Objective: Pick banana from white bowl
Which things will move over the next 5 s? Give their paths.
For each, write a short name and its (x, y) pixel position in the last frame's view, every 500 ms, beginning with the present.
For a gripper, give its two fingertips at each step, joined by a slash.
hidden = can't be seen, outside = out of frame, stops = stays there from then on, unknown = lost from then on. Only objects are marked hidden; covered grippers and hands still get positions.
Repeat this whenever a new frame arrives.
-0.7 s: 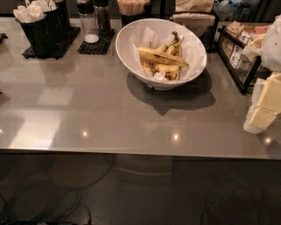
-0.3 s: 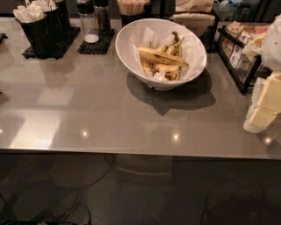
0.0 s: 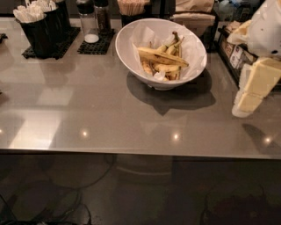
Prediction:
robot gripper: (239, 114)/(228, 40) (208, 89)/(190, 26) (198, 80)/(179, 20) (195, 78)/(180, 19) (181, 74)/(167, 22) (169, 67)/(155, 21) (171, 67)/(162, 21) (170, 65)/(163, 22) (166, 64)/(162, 26) (161, 62)/(159, 31) (158, 60)/(156, 36)

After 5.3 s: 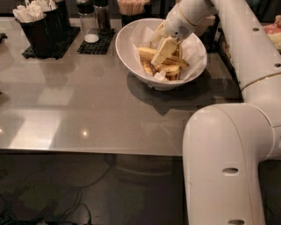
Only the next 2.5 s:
yellow banana: (162, 57) (162, 57) (164, 57) (164, 54) (164, 52) (167, 45)
robot gripper: (154, 64)/(151, 41) (152, 64)/(151, 45) (152, 63)/(151, 47) (153, 61)/(153, 46) (157, 61)/(156, 44) (165, 52)/(163, 36)

